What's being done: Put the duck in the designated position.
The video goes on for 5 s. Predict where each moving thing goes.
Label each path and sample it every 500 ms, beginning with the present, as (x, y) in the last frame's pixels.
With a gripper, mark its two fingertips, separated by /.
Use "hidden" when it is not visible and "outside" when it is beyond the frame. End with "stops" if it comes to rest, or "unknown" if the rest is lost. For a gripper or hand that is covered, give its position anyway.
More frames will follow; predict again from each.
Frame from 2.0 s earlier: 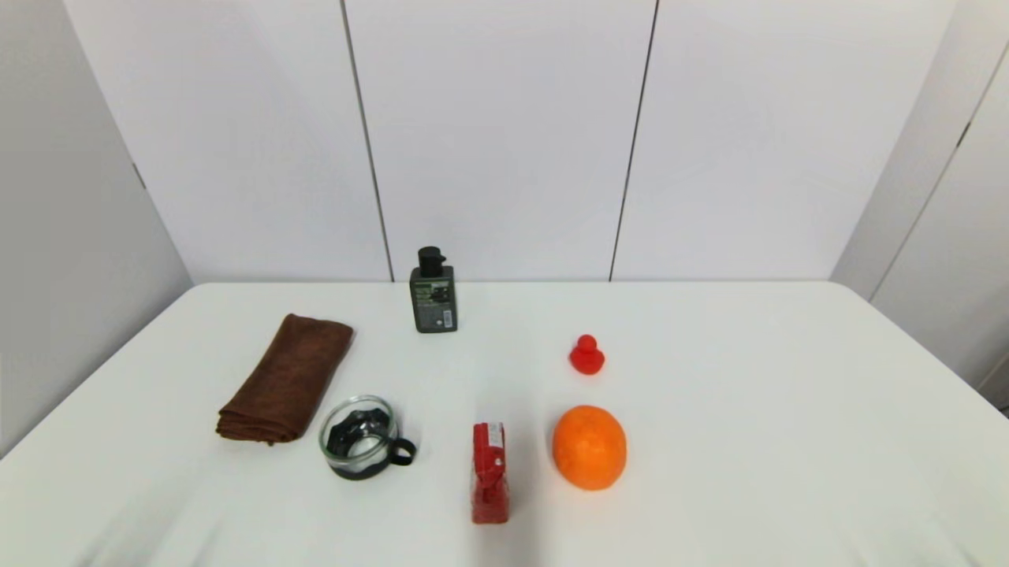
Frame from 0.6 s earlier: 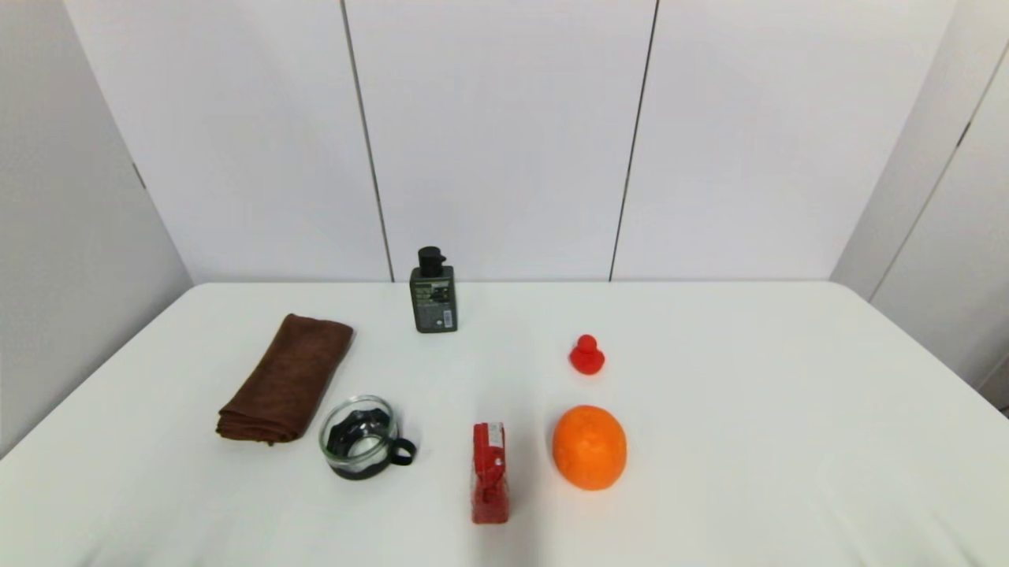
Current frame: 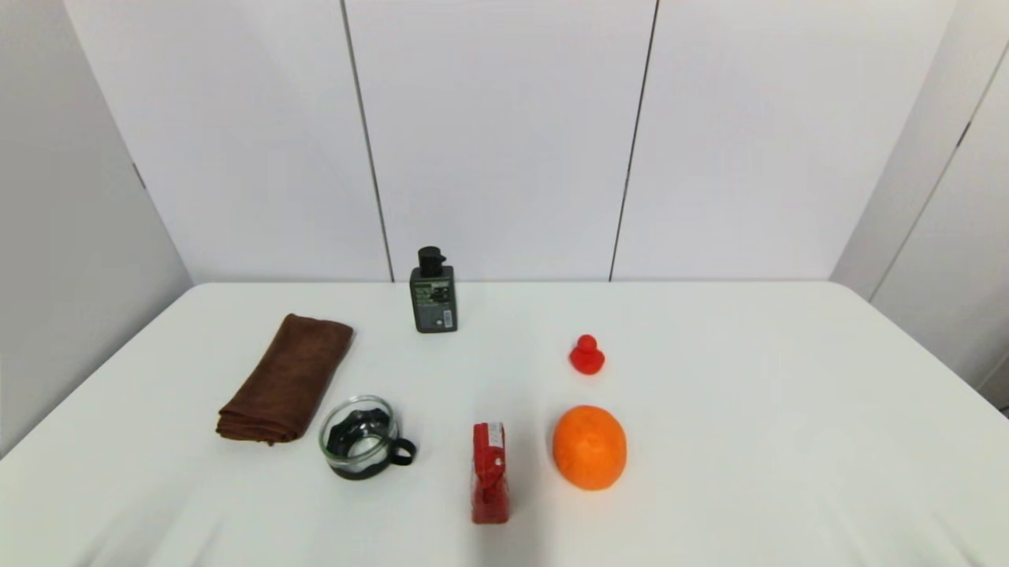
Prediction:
robot's left gripper: outside outside outside/(24, 527) outside outside outside (625, 97)/(740, 139) (693, 255)/(784, 315) (610, 263)/(687, 305) (581, 252)/(647, 295) (561, 300)/(612, 353)

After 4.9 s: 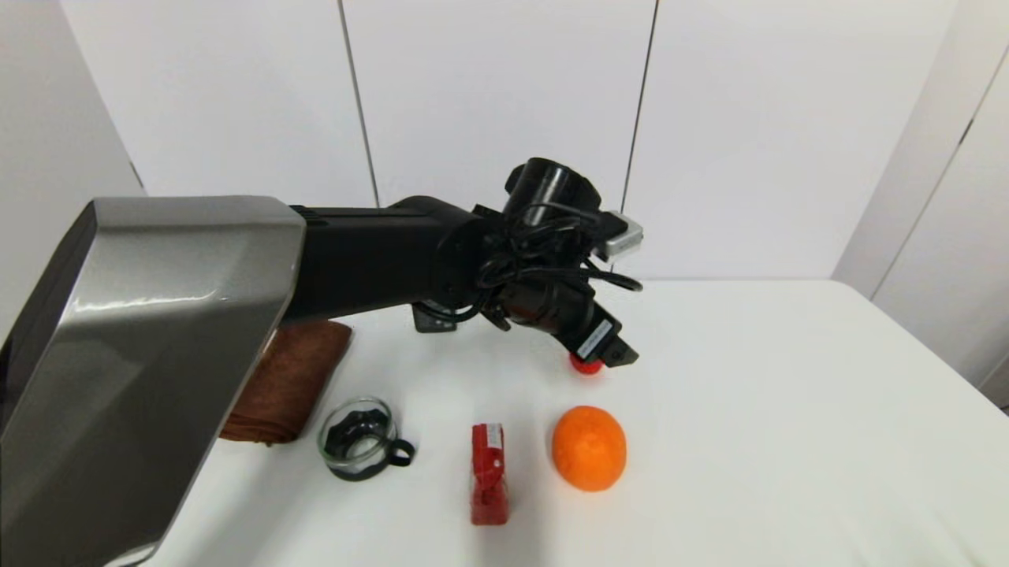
small red rubber duck: (587, 356) hidden hidden hidden hidden (587, 356) (587, 356) (585, 353) (584, 349) (581, 325) (570, 250)
robot's left gripper: (565, 298)/(617, 350) (564, 295)/(614, 347) (568, 307)/(616, 357) (566, 316)/(613, 363) (569, 325)/(619, 365) (560, 331)/(609, 370) (558, 327)/(606, 364) (558, 332)/(603, 367) (570, 340)/(590, 356) (573, 326)/(593, 341) (568, 260)/(591, 275)

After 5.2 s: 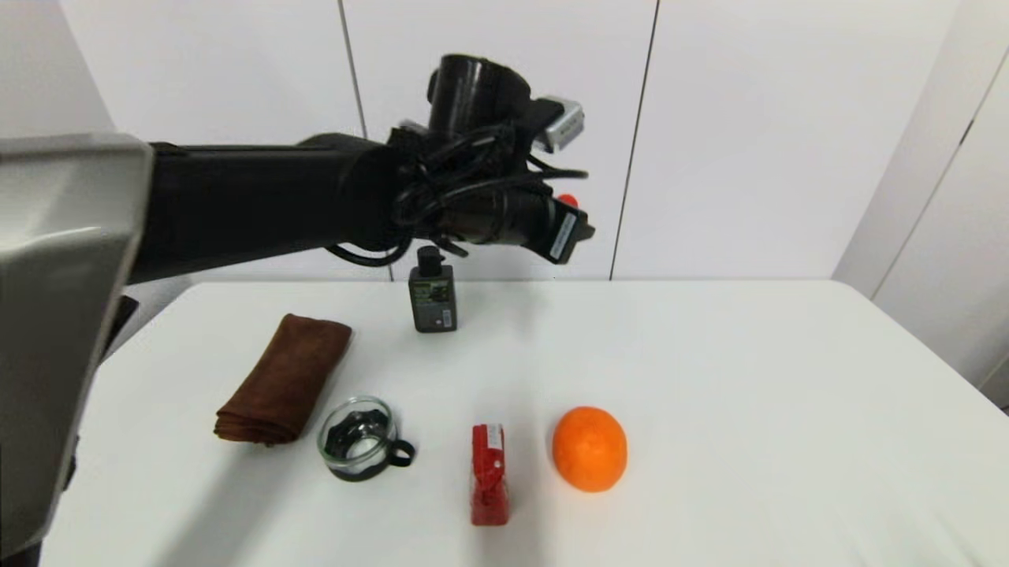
small red rubber duck: (566, 221) (426, 137) (255, 83) (118, 126) (99, 211) (146, 294) (173, 350) (175, 365) (191, 376) (196, 378) (199, 383)
robot's left gripper: (554, 216)/(579, 231) (441, 125)/(471, 136) (245, 74)/(283, 84) (69, 109)/(116, 120) (103, 220)/(144, 228) (154, 294)/(189, 301) (170, 362)/(201, 367) (169, 369)/(200, 372) (185, 379)/(214, 380) (195, 383)/(222, 385) (194, 379)/(221, 381)

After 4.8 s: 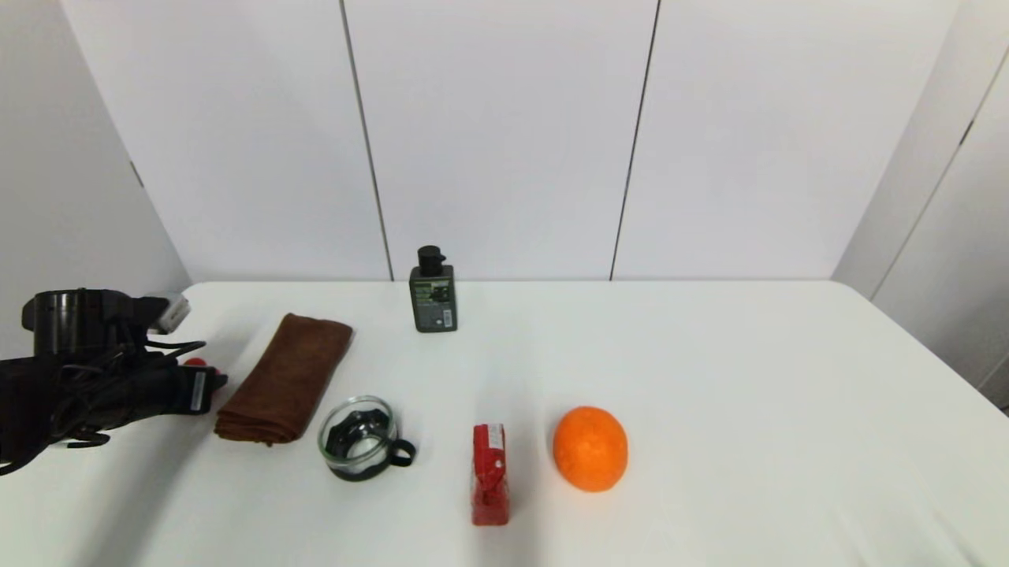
robot's left gripper: (194, 379)/(221, 381) (186, 379)/(229, 382) (172, 352)/(234, 357) (138, 246)/(216, 256) (143, 138)/(238, 161) (161, 173)/(256, 207) (47, 276)/(156, 310) outside/(46, 454) outside outside outside

